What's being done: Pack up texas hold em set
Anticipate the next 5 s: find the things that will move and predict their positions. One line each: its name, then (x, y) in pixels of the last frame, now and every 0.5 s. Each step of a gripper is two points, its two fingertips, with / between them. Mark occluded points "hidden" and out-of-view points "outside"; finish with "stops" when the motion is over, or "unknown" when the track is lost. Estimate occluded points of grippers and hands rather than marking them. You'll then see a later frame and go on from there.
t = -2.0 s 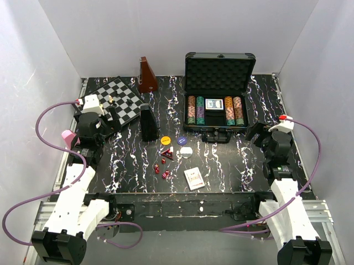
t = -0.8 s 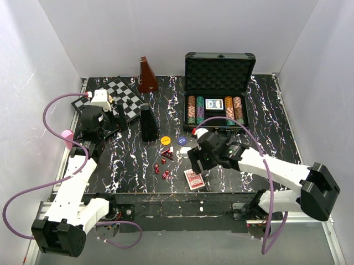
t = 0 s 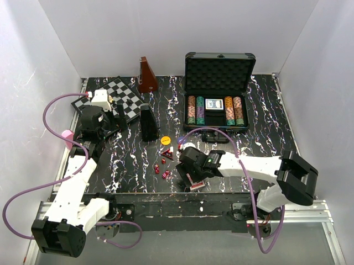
red card deck: (194, 179) (194, 179) hidden hidden (173, 152) (171, 147) hidden hidden (169, 122) stops
robot's left gripper: (102, 116)/(124, 115) (102, 116)/(124, 115) (102, 116)/(124, 115) (102, 116)/(123, 115) (127, 115)/(145, 116) (157, 136)/(167, 138) (167, 143)/(173, 143) (171, 140)/(172, 141) (165, 120)/(166, 121) stops
robot's right gripper: (186, 183)/(200, 175) (188, 183)/(201, 176) (190, 181)/(199, 172) (195, 161)/(201, 149) (182, 157)/(186, 143) (172, 156)/(175, 141) (171, 154)/(174, 138) (171, 150)/(177, 135) (193, 118)/(206, 108) (183, 121)/(186, 116) (180, 124)/(180, 120)

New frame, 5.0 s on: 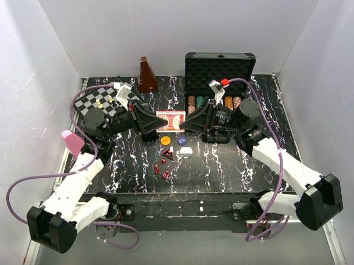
red card deck: (171, 121) (172, 122) (191, 117) (222, 109) (219, 114) (216, 116) (215, 117) stops
robot's left gripper: (167, 119)/(168, 120) (167, 119)/(168, 121) (140, 101)/(155, 109) (125, 107)/(144, 111) (126, 110)/(145, 114) (128, 112)/(147, 116) (129, 112)/(148, 117) (130, 113)/(149, 117) (133, 115)/(151, 120) stops
robot's right gripper: (179, 124)/(180, 120) (178, 122)/(178, 122) (216, 99)/(217, 99) (226, 109)/(227, 109) (222, 112)/(223, 112) (218, 114)/(219, 114) (218, 115)/(219, 116) (219, 118)/(226, 120) (220, 115)/(227, 116) (221, 120)/(225, 120) (221, 119)/(223, 119)

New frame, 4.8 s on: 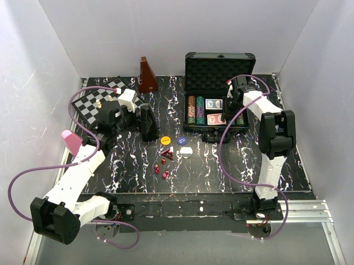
robot's left gripper: (133, 116)/(152, 121) (133, 116)/(151, 121) (132, 116)/(151, 121) (132, 116)/(151, 121) (132, 116)/(151, 121) (132, 116)/(151, 121) (122, 109)/(143, 113) (119, 119)/(140, 122) (118, 130)/(139, 132) stops
robot's right gripper: (222, 119)/(225, 120) (220, 120)/(222, 121) (216, 120)/(222, 120) (213, 115)/(219, 115) (216, 119)/(219, 119) (216, 119)/(220, 119) (218, 104)/(232, 105) (217, 113)/(230, 114) (193, 132)/(205, 130) (158, 154)/(165, 151) (161, 160)/(167, 158)

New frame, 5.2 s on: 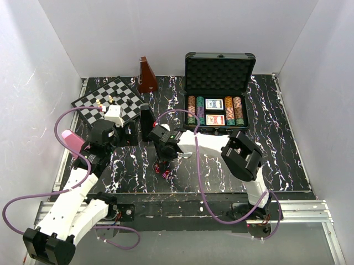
red die: (163, 161) (163, 161) (163, 161) (179, 144) (196, 126) (210, 111) (209, 110) (209, 112) hidden hidden (207, 112)
robot's right gripper: (162, 161)/(167, 160) (162, 161)/(166, 160) (163, 160)/(165, 159) (173, 144)/(176, 143) (207, 117)/(209, 117) (209, 108)/(211, 108) (208, 111)/(210, 111) stops

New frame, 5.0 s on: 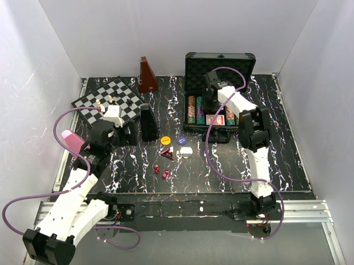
robot's right gripper: (205, 111)/(211, 111) (211, 105)/(215, 105) (185, 138)/(189, 136) (168, 165)/(172, 163) (165, 169)/(169, 166) (165, 171)/(168, 168) (165, 172)/(168, 170) (166, 172)/(169, 170) (168, 172)/(169, 171) (185, 141)/(187, 141) (212, 110)/(214, 111)

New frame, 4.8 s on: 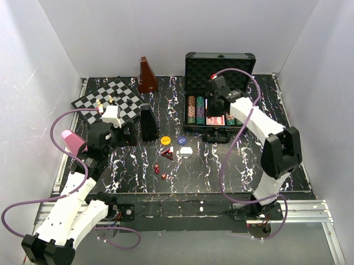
robot's right gripper: (208, 115)/(210, 116) (214, 108)/(216, 108) (213, 108)/(215, 108) (212, 112)/(213, 112) (210, 112)/(212, 112) (210, 112)/(212, 112) (208, 112)/(213, 112) (206, 111)/(212, 111) (205, 111)/(211, 111) (208, 109)/(217, 109) (195, 119)/(203, 117)

